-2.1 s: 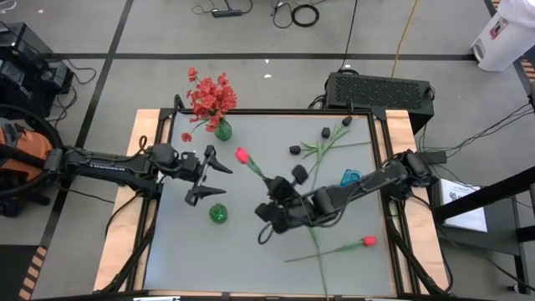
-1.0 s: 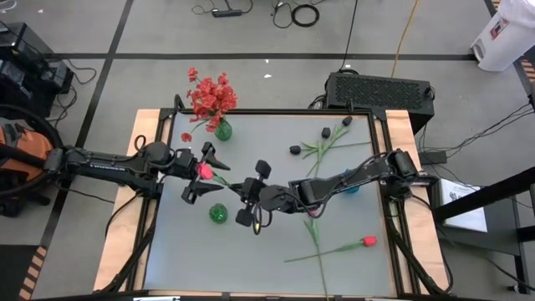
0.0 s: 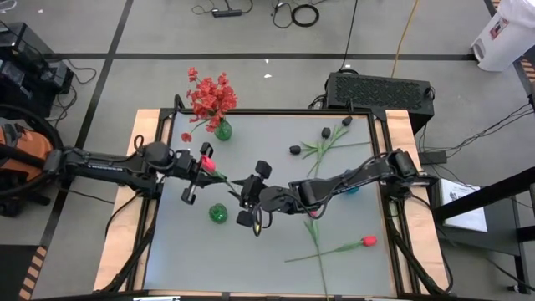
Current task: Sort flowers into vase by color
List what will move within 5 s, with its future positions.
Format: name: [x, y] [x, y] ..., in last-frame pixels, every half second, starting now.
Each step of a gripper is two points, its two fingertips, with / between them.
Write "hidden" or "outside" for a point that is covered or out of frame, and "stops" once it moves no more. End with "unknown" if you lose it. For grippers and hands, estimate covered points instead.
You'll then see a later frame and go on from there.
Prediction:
red tulip: [223, 177] [204, 179] [189, 180] [192, 182] [201, 185] [196, 187] [190, 188] stops
robot's left gripper: [226, 179]/[226, 180] [201, 178]/[201, 179] [193, 182]/[193, 183] [196, 183]/[195, 184] [209, 188]/[206, 194] [207, 185]/[202, 194] [195, 176]/[190, 186] [194, 157]/[193, 168] [180, 153]/[179, 165] stops
robot's right gripper: [229, 191]/[232, 183] [244, 196]/[248, 186] [249, 199]/[253, 189] [249, 199]/[253, 189] [249, 199]/[254, 189] [255, 205]/[259, 196] [259, 213]/[263, 203] [271, 224]/[277, 215] [293, 238]/[301, 231] [310, 245]/[318, 240] [311, 244]/[319, 239]

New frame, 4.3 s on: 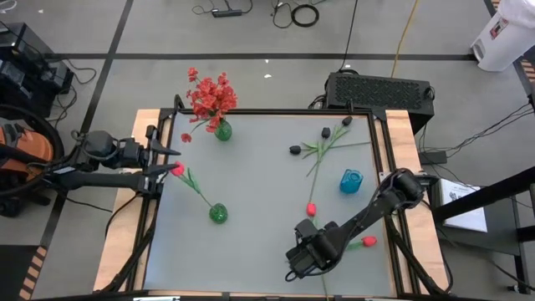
red tulip: [317, 243] [316, 244] [315, 244] [314, 245] [313, 244] [296, 221] [258, 195] [235, 182] [227, 178] [214, 181] [211, 181]
robot's left gripper: [181, 155]/[180, 166] [182, 156]/[180, 167] [182, 157]/[181, 168] [182, 157]/[181, 168] [182, 157]/[181, 168] [181, 155]/[180, 166] [181, 158]/[178, 169] [196, 169]/[192, 180] [209, 172]/[204, 183] [196, 168]/[192, 179] [198, 164]/[195, 176]
robot's right gripper: [306, 246]/[314, 240] [310, 244]/[318, 239] [317, 244]/[325, 239] [311, 248]/[317, 244] [314, 243]/[314, 243] [300, 220]/[300, 220] [259, 197]/[259, 197] [237, 182]/[237, 182] [229, 183]/[229, 183] [217, 187]/[217, 187] [213, 187]/[213, 187]

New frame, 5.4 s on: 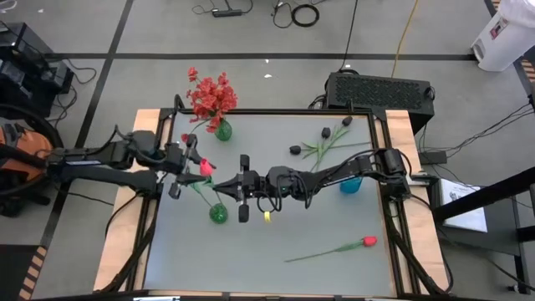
robot's left gripper: [214, 168]/[211, 179] [211, 179]/[205, 189] [218, 177]/[213, 187] [216, 182]/[214, 185] [209, 186]/[208, 187] [207, 188]/[207, 188] [207, 188]/[207, 188] [210, 189]/[209, 190] [212, 189]/[208, 196] [209, 185]/[202, 196] [196, 175]/[188, 188]
robot's right gripper: [213, 187]/[213, 187] [213, 186]/[213, 186] [213, 185]/[213, 185] [213, 188]/[213, 187] [214, 200]/[214, 194] [215, 202]/[215, 195] [215, 204]/[215, 197] [215, 205]/[215, 198] [215, 205]/[216, 198] [216, 205]/[216, 198] [224, 216]/[224, 210]

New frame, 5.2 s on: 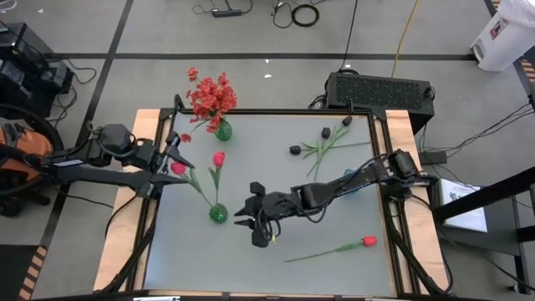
red tulip: [338, 250] [338, 250] [338, 250] [338, 250] [338, 250] [338, 250] [338, 250] [337, 251] [330, 250] [316, 246] [292, 228]
robot's right gripper: [234, 223]/[234, 216] [273, 231]/[274, 225] [312, 255]/[312, 248] [331, 255]/[330, 249] [346, 251]/[345, 245] [352, 252]/[351, 246] [351, 251]/[350, 245] [350, 250]/[349, 247] [350, 249]/[350, 249] [331, 246]/[331, 246] [304, 229]/[304, 229]

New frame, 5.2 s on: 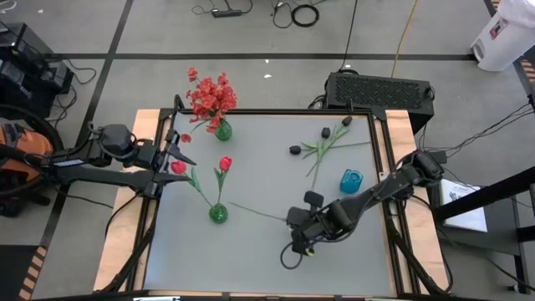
red tulip: [283, 219] [269, 216] [262, 212] [256, 199] [251, 189] [250, 187] [249, 184] [252, 166] [254, 157] [268, 157] [271, 161]
robot's left gripper: [197, 165]/[192, 179] [210, 181]/[202, 194] [218, 179]/[210, 193] [225, 176]/[218, 191] [227, 176]/[221, 189] [224, 181]/[224, 182] [224, 180]/[224, 180] [220, 166]/[220, 166] [221, 166]/[221, 166] [239, 163]/[239, 163] [241, 166]/[241, 166]
robot's right gripper: [295, 223]/[295, 223] [279, 220]/[279, 220] [269, 215]/[269, 215] [263, 198]/[263, 198] [257, 193]/[257, 193] [256, 193]/[256, 193] [256, 192]/[257, 190] [265, 193]/[269, 184] [290, 192]/[298, 185] [288, 181]/[296, 176] [287, 170]/[296, 165]

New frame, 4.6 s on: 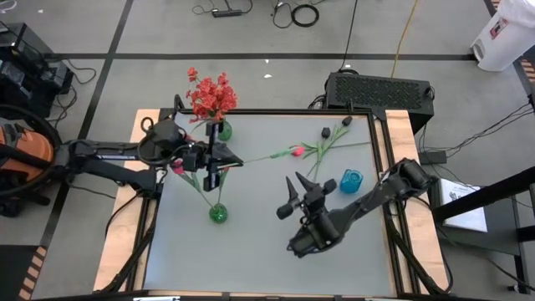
red tulip: [272, 157] [271, 161] [271, 166] [271, 163] [272, 151] [272, 140] [273, 135] stops
robot's left gripper: [242, 164]/[242, 164] [240, 167]/[240, 167] [231, 177]/[231, 177] [231, 176]/[231, 176] [240, 177]/[240, 177] [241, 173]/[241, 173] [242, 172]/[242, 172] [242, 171]/[242, 171] [240, 176]/[240, 176] stops
robot's right gripper: [288, 177]/[296, 173] [287, 169]/[295, 165] [281, 167]/[290, 164] [280, 167]/[289, 164] [282, 167]/[290, 164] [286, 156]/[295, 153] [267, 147]/[274, 144] [266, 145]/[272, 143] [263, 140]/[270, 138] [263, 138]/[270, 135] [266, 136]/[267, 136]

